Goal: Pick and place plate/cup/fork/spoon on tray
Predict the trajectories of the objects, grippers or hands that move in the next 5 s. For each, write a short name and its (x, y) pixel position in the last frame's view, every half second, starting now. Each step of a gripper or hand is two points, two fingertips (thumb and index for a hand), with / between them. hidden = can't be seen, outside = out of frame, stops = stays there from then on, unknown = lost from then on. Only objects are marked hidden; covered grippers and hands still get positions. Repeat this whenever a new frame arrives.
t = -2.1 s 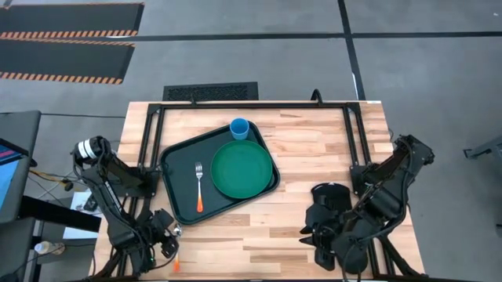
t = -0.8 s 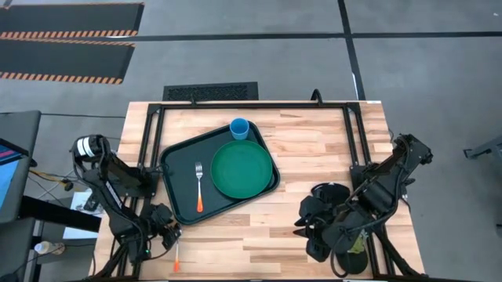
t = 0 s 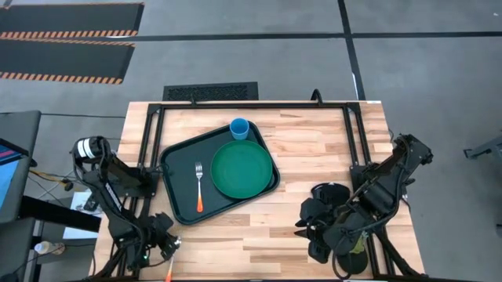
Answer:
spoon with orange handle: (173, 261) (180, 268) (205, 246) (197, 221) (190, 195) (192, 196) (199, 196) (203, 192) (192, 185) (194, 191) (193, 191)
robot's left gripper: (175, 241)/(175, 241) (181, 249)/(181, 249) (202, 223)/(202, 223) (186, 172)/(186, 172) (184, 178)/(184, 178) (184, 181)/(184, 181) (185, 180)/(185, 180) (203, 175)/(203, 175) (188, 166)/(188, 166) (193, 171)/(193, 171) (186, 173)/(186, 173)
robot's right gripper: (296, 235)/(298, 226) (301, 240)/(302, 231) (308, 213)/(308, 204) (315, 179)/(316, 169) (311, 160)/(313, 152) (306, 146)/(309, 138) (333, 135)/(335, 128) (347, 127)/(348, 119) stops

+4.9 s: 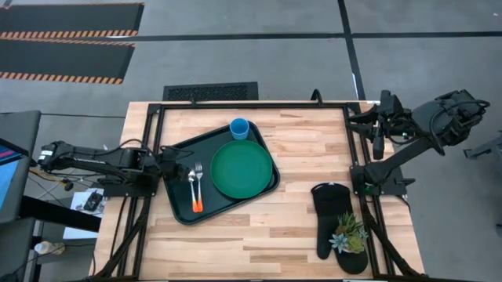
robot's left gripper: (190, 172)/(190, 172) (184, 173)/(184, 173) (184, 175)/(184, 175) (184, 176)/(184, 176) (182, 176)/(186, 177) (184, 177)/(188, 177) (187, 175)/(191, 175) (197, 171)/(200, 171) (195, 150)/(196, 152) (165, 131)/(165, 135) (170, 138)/(170, 142)
robot's right gripper: (345, 127)/(347, 120) (345, 127)/(347, 120) (345, 126)/(347, 119) (345, 126)/(347, 119) (345, 126)/(347, 119) (345, 126)/(347, 119) (345, 126)/(347, 119) (346, 117)/(349, 110) (355, 122)/(355, 114) (377, 120)/(374, 112) (367, 136)/(364, 130)

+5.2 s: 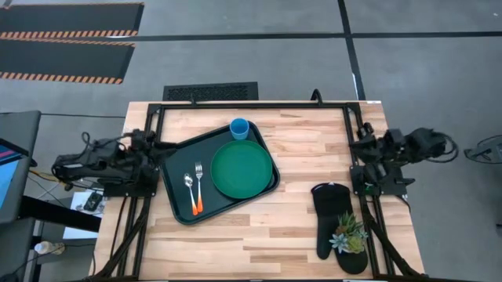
robot's left gripper: (176, 145)/(175, 149) (192, 158)/(192, 162) (195, 158)/(194, 163) stops
robot's right gripper: (355, 148)/(352, 142) (333, 165)/(331, 159) (325, 165)/(323, 159) (319, 165)/(318, 160) (316, 169)/(315, 164) stops

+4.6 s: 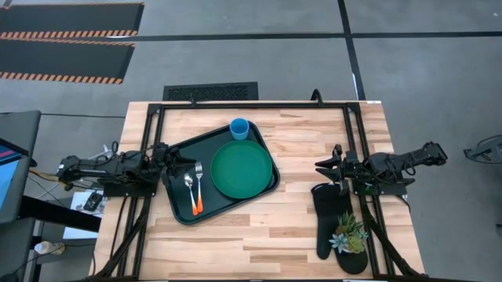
hand on the left: outside outside outside outside outside outside outside outside (236, 260)/(242, 226) (223, 218)/(219, 178) (232, 193)/(227, 153)

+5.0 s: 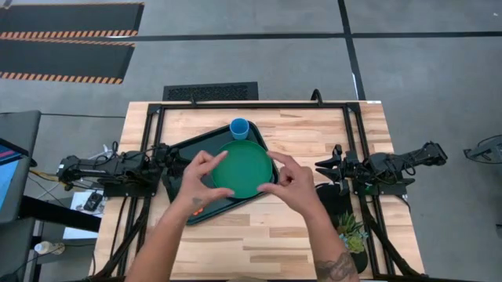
hand on the left: (232, 193)/(227, 153) (245, 190)/(239, 153) (209, 193)/(196, 142) (190, 202)/(180, 158) (190, 209)/(182, 167) (176, 240)/(172, 200) outside outside outside outside outside
hand on the right: (259, 188)/(268, 153) (267, 189)/(275, 154) (310, 188)/(327, 140) (310, 196)/(323, 153) (304, 198)/(314, 158) (292, 224)/(295, 195) outside outside outside outside outside

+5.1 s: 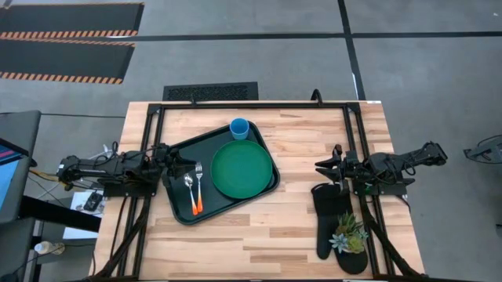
hand on the left: outside (202, 280)/(199, 266) (198, 280)/(194, 266) (192, 280)/(187, 266) (218, 280)/(225, 269) (222, 280)/(227, 267) (227, 280)/(228, 269) (230, 280)/(230, 277) outside outside outside
hand on the right: outside (328, 280)/(334, 264) outside outside outside outside (282, 280)/(281, 277) outside outside outside outside

